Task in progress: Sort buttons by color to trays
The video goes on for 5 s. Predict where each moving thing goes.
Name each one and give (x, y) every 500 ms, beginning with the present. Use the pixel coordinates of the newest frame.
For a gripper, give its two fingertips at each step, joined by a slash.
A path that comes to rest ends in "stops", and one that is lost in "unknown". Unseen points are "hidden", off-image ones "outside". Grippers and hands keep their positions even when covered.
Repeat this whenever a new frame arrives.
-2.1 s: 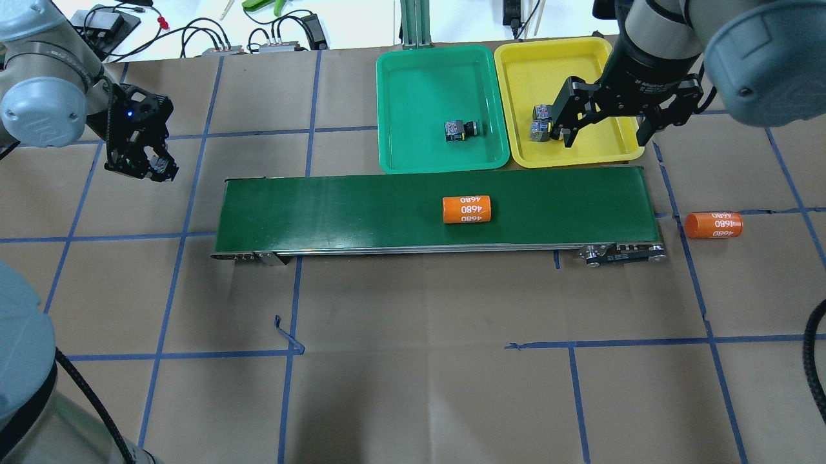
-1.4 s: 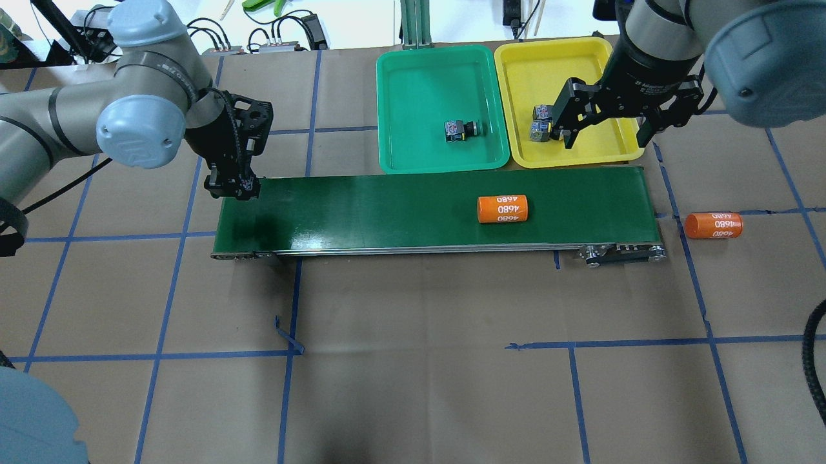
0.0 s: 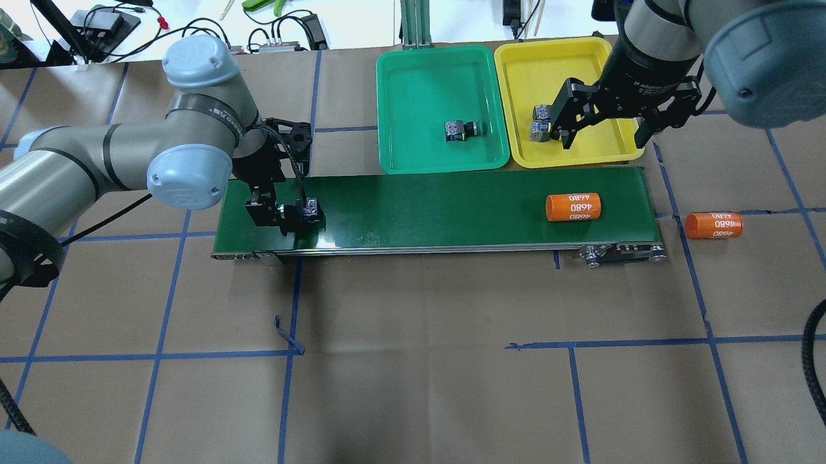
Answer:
green push button: (298, 210) (323, 209) (348, 208) (374, 208) (400, 207) (427, 206) (456, 206) (484, 206) (507, 206) (528, 202) (552, 191)
orange cylinder with white print: (573, 206) (601, 205) (629, 205) (657, 204) (673, 194) (679, 187) (676, 184) (675, 183) (675, 183) hidden hidden
robot's left gripper: (275, 184)/(273, 223) (221, 175)/(234, 215) (180, 178)/(228, 202) (159, 184)/(224, 188) stops
robot's right gripper: (567, 143)/(634, 143) (566, 150)/(632, 149) (556, 179)/(619, 177) (548, 184)/(605, 170) (554, 192)/(592, 155) (558, 195)/(582, 150) (552, 195)/(561, 147) (536, 201)/(542, 157) (522, 217)/(526, 173) (547, 214)/(547, 185) (570, 207)/(568, 188)

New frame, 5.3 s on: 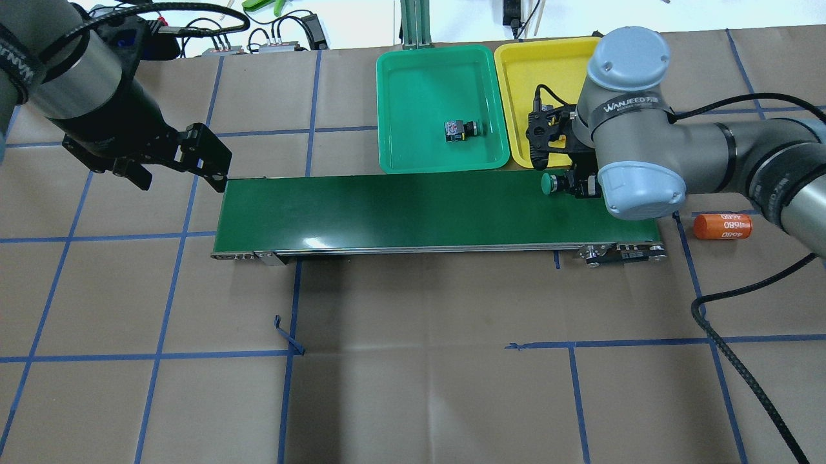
green push button: (567, 184) (572, 127) (533, 102) (494, 79) (462, 80) (462, 100) stops
robot's right gripper: (576, 191)/(575, 171) (583, 138)/(583, 116) (533, 103)/(540, 85) (476, 77)/(481, 61) (468, 90)/(468, 73) (467, 88)/(467, 50) (489, 65)/(509, 25) (561, 60)/(614, 36) (591, 82)/(659, 74) (577, 155)/(648, 152) (562, 168)/(634, 164)

